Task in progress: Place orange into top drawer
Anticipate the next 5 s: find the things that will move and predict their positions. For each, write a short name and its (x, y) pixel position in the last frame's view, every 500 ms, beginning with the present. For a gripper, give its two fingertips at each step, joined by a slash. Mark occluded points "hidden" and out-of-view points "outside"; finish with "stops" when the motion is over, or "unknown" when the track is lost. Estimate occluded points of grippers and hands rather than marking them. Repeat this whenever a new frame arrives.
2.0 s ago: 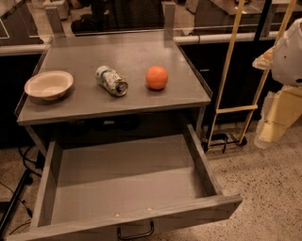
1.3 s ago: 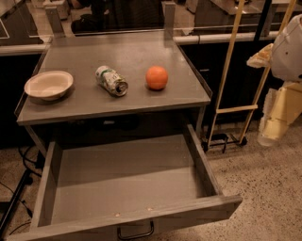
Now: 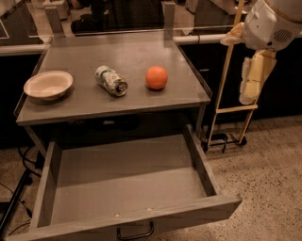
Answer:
robot gripper with yellow fingers: (245, 101)/(221, 41) (232, 101)/(215, 46) (214, 94)/(203, 45) (203, 90)/(194, 44) (192, 87)/(184, 43) (182, 85)/(176, 43) (176, 86)/(171, 46) (168, 84)/(165, 45) (163, 84)/(161, 46) (158, 84)/(158, 48) (154, 84)/(154, 49)

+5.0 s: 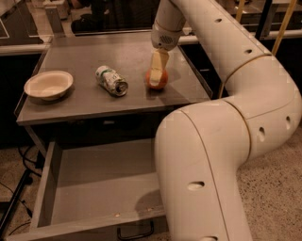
orange: (157, 78) (157, 78) (157, 78) (157, 77) (157, 76) (157, 75) (157, 76) (160, 77) (163, 85) (166, 93) (165, 97)
robot gripper with yellow fingers: (154, 84)/(154, 49) (158, 91)/(158, 58) (158, 93)/(159, 61) (158, 91)/(158, 63) (158, 89)/(158, 66) (158, 87)/(158, 68) (159, 88)/(159, 69) (162, 89)/(162, 69) (165, 99)/(164, 77) (169, 108)/(167, 84) (168, 113)/(166, 88)

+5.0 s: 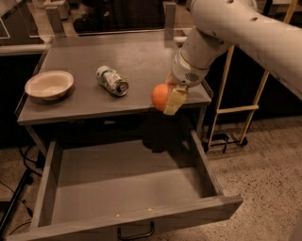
orange: (165, 97) (164, 95) (164, 101) (163, 115) (164, 121) (164, 141) (163, 150) (162, 160) (162, 166) (163, 170) (163, 174)
robot gripper with yellow fingers: (168, 113)/(166, 88) (168, 111)/(165, 85) (168, 118)/(165, 90) (166, 132)/(164, 104) (167, 137)/(165, 111) (167, 157)/(165, 131) (166, 166)/(164, 141) (165, 175)/(163, 151) (165, 181)/(163, 157) (164, 185)/(163, 161) (164, 188)/(164, 165)

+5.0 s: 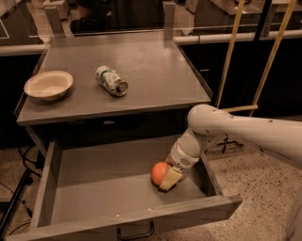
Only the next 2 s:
robot gripper with yellow fingers: (164, 188)/(164, 165) (164, 189)/(164, 166) (164, 189)/(164, 166) (164, 190)/(164, 164) (163, 194)/(165, 160)

